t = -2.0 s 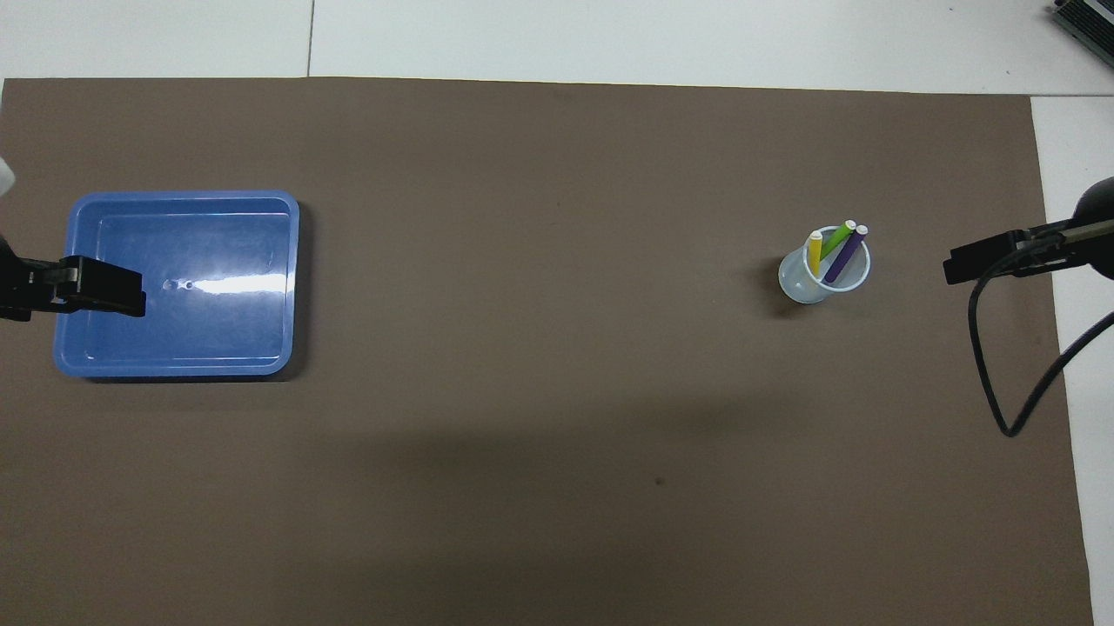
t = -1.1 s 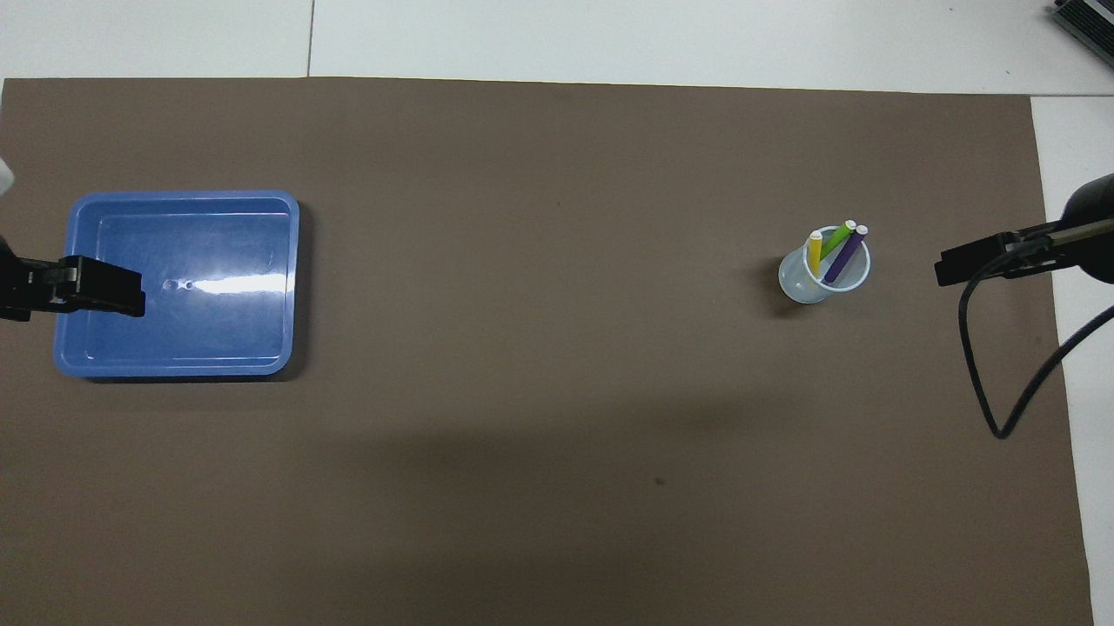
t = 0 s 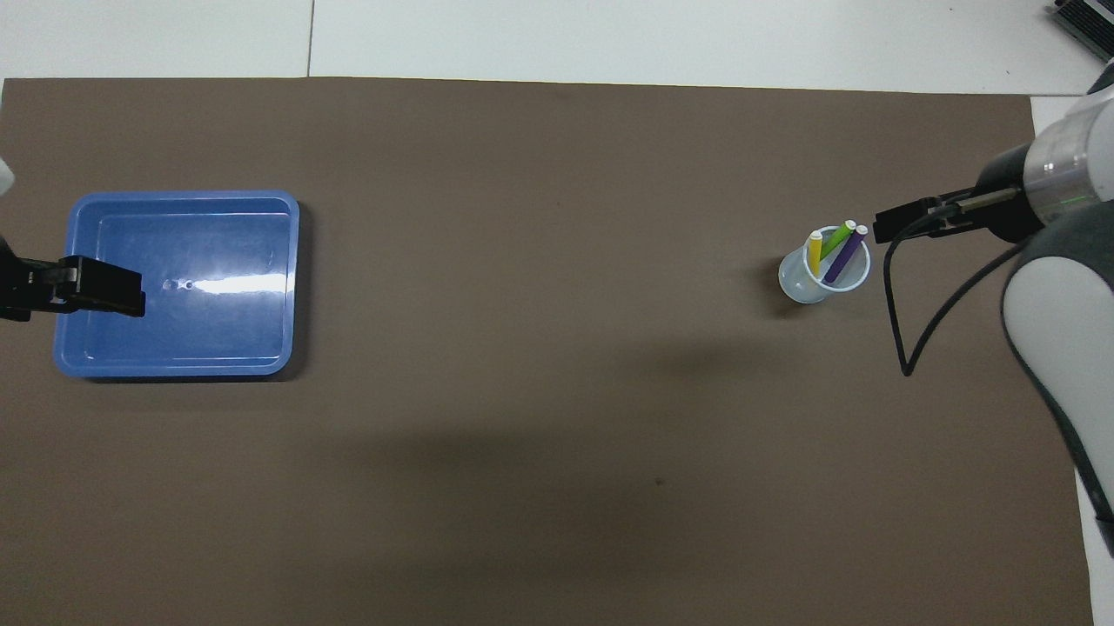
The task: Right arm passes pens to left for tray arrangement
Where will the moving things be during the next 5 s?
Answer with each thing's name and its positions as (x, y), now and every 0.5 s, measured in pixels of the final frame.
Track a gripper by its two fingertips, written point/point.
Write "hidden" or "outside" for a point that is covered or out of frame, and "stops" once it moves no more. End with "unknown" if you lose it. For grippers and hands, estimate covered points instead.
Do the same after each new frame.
robot's right gripper: (961, 217)/(878, 231) (885, 196)/(812, 210) (837, 191)/(772, 205) (825, 213)/(764, 229) (833, 218)/(772, 235) (830, 220)/(782, 234) (821, 228)/(788, 238) (808, 239)/(802, 241) (807, 238)/(807, 238) (824, 234)/(784, 247) (820, 240)/(795, 247)

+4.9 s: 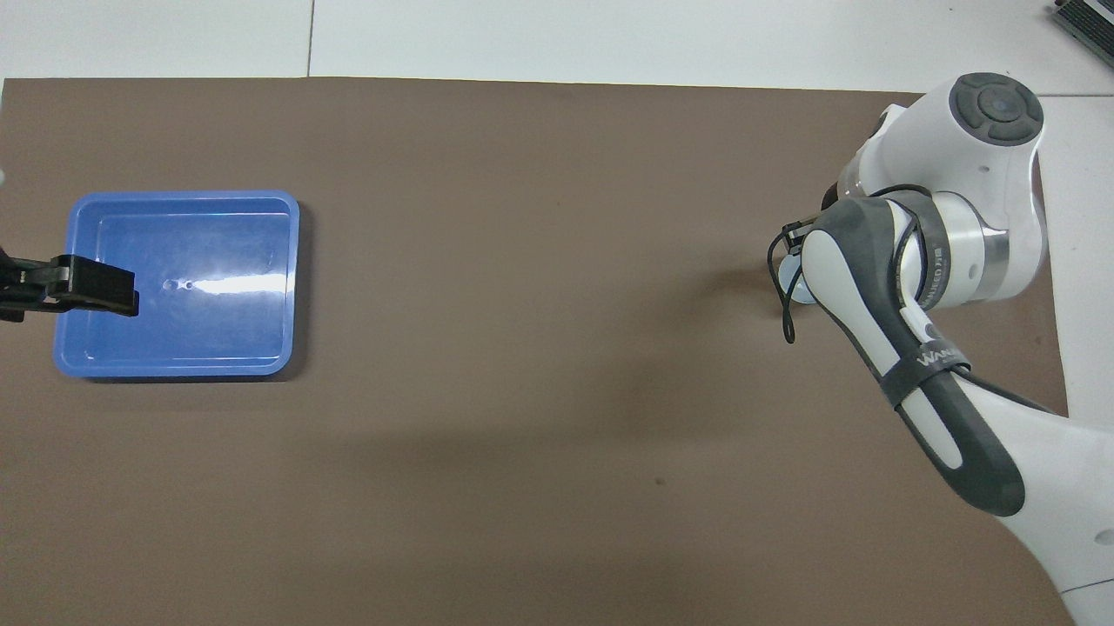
yellow pen: hidden hidden hidden (827, 268) (851, 268) (795, 269) (724, 265) (661, 261) (530, 239) (471, 240) (467, 240)
robot's left gripper: (125, 302)/(17, 308) (125, 302)/(17, 308) (125, 302)/(17, 308) (130, 302)/(22, 308) (142, 317)/(37, 323) (136, 291)/(43, 312) (214, 242)/(160, 295) (361, 194)/(341, 267) (429, 190)/(423, 270) (444, 190)/(453, 277) (471, 219)/(475, 269)
robot's right gripper: (823, 238)/(792, 248) (816, 241)/(804, 244) (822, 245)/(810, 249) (846, 244)/(833, 248) (867, 245)/(853, 250) (821, 247)/(807, 250) (753, 244)/(739, 241) (638, 240)/(626, 230) (568, 234)/(558, 220) (509, 237)/(501, 221) (506, 237)/(498, 222)

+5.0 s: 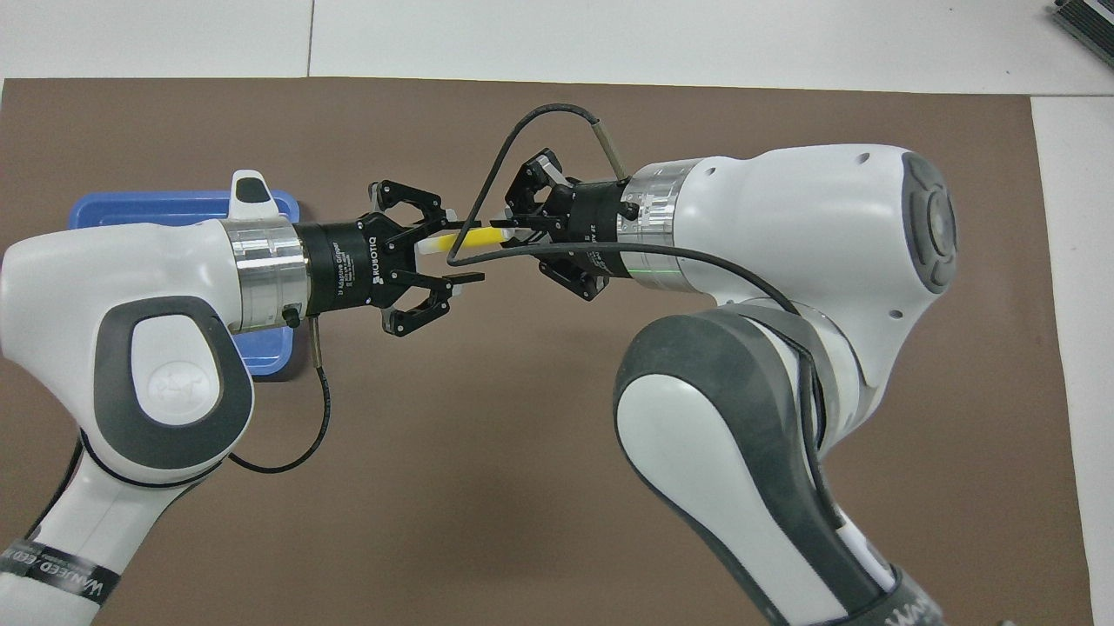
yellow pen: (467, 240) (467, 240) (463, 240) (445, 278) (424, 328) (359, 353) (302, 321) (272, 295) (257, 292) (248, 289) (248, 287)
robot's left gripper: (471, 219)/(476, 269) (457, 219)/(461, 254) (456, 226)/(458, 243) (431, 262)/(429, 278) (437, 303)/(430, 315) (366, 333)/(354, 340) (305, 296)/(292, 300) (272, 272)/(260, 273) (238, 268)/(226, 268) (257, 276)/(245, 276) (260, 276)/(234, 276)
robot's right gripper: (506, 237)/(498, 222) (506, 237)/(498, 222) (504, 241)/(496, 225) (532, 266)/(495, 195) (653, 256)/(590, 211) (754, 224)/(683, 214) (811, 193)/(745, 207) (839, 178)/(778, 202) (828, 190)/(770, 213) (837, 201)/(780, 222) (828, 214)/(771, 229)

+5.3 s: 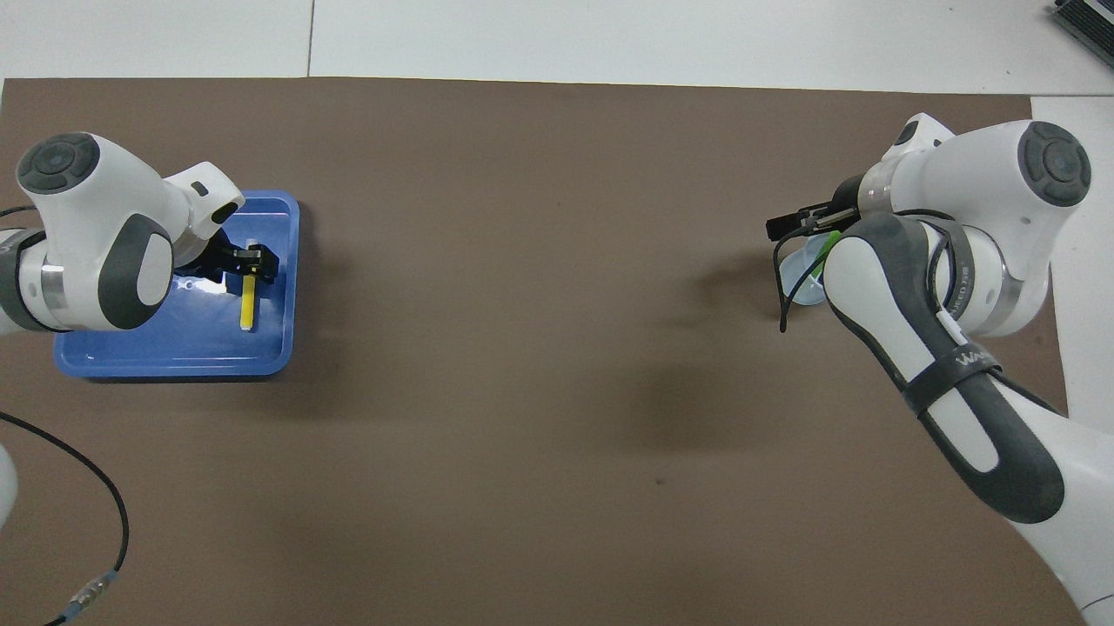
robot's left gripper: (269, 271)/(212, 271) (224, 247)/(157, 249) (180, 253)/(103, 257) (156, 274)/(74, 277) (173, 271)/(96, 279) (182, 264)/(111, 281) (175, 267)/(99, 284) (174, 270)/(97, 288) (182, 272)/(104, 289) (149, 275)/(51, 280) (161, 271)/(70, 281)
robot's right gripper: (828, 216)/(770, 230) (827, 211)/(769, 227) (831, 205)/(774, 223) (838, 204)/(781, 223) (836, 215)/(778, 228) (829, 224)/(772, 232) (825, 231)/(779, 238) (852, 229)/(811, 238) (836, 231)/(809, 237) stops

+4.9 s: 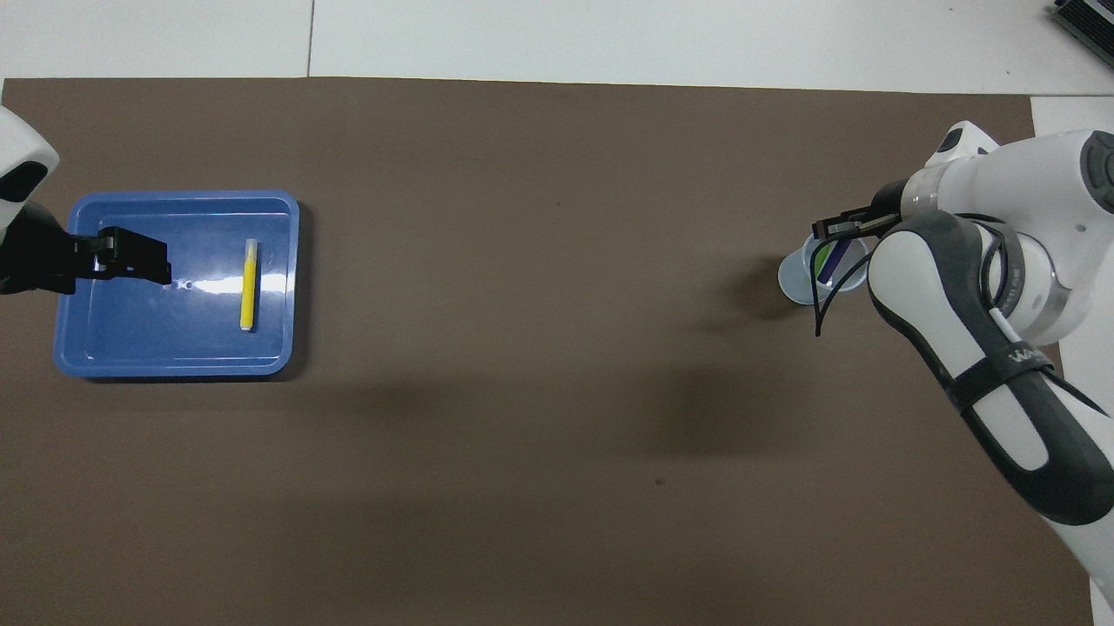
green pen: (820, 261) (820, 261) (820, 261) (833, 269) (853, 272) (847, 271) (756, 281) (667, 278) (570, 264) (498, 251) (468, 260)
robot's left gripper: (160, 271)/(69, 281) (155, 263)/(63, 274) (137, 268)/(37, 276) (140, 275)/(37, 280) (138, 277)/(36, 282) (133, 278)/(30, 284) (141, 281)/(42, 290) (226, 265)/(168, 318) (312, 236)/(301, 321) (382, 210)/(394, 296) (422, 219)/(438, 302)
robot's right gripper: (833, 227)/(815, 231) (829, 227)/(818, 229) (829, 230)/(819, 233) (852, 234)/(840, 237) (877, 239)/(865, 244) (870, 235)/(857, 241) (777, 251)/(763, 251) (705, 253)/(692, 247) (613, 247)/(603, 234) (551, 245)/(545, 230) (517, 256)/(511, 241)

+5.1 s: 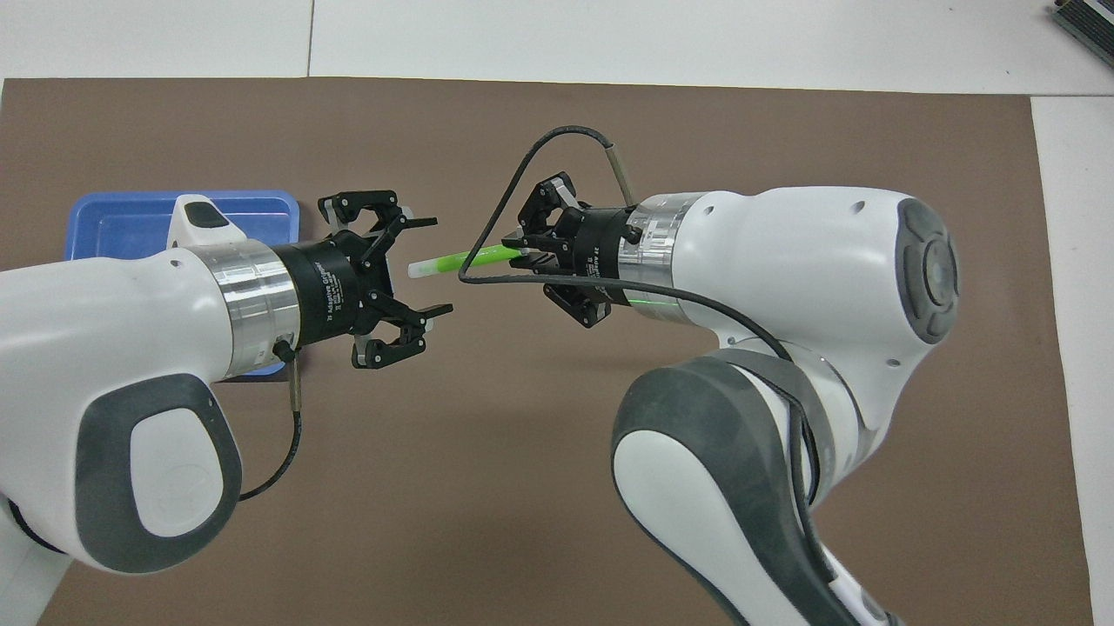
green pen: (465, 261) (453, 256) (451, 257) (446, 262) (436, 265) (421, 297) (423, 334) (374, 347) (292, 349) (250, 321) (186, 292)
robot's left gripper: (427, 220)/(443, 299) (441, 240)/(456, 307) (437, 235)/(452, 299) (436, 248)/(441, 265) (432, 249)/(436, 265) (411, 273)/(410, 289) (413, 314)/(408, 328) (361, 348)/(352, 358) (294, 326)/(282, 330) (249, 290)/(237, 291) (186, 280)/(173, 281)
robot's right gripper: (515, 258)/(510, 242) (498, 255)/(492, 239) (498, 256)/(492, 240) (496, 259)/(490, 243) (498, 260)/(492, 240) (555, 279)/(525, 210) (674, 265)/(614, 220) (790, 237)/(722, 228) (860, 208)/(796, 232) (865, 194)/(805, 220) (855, 198)/(798, 223)

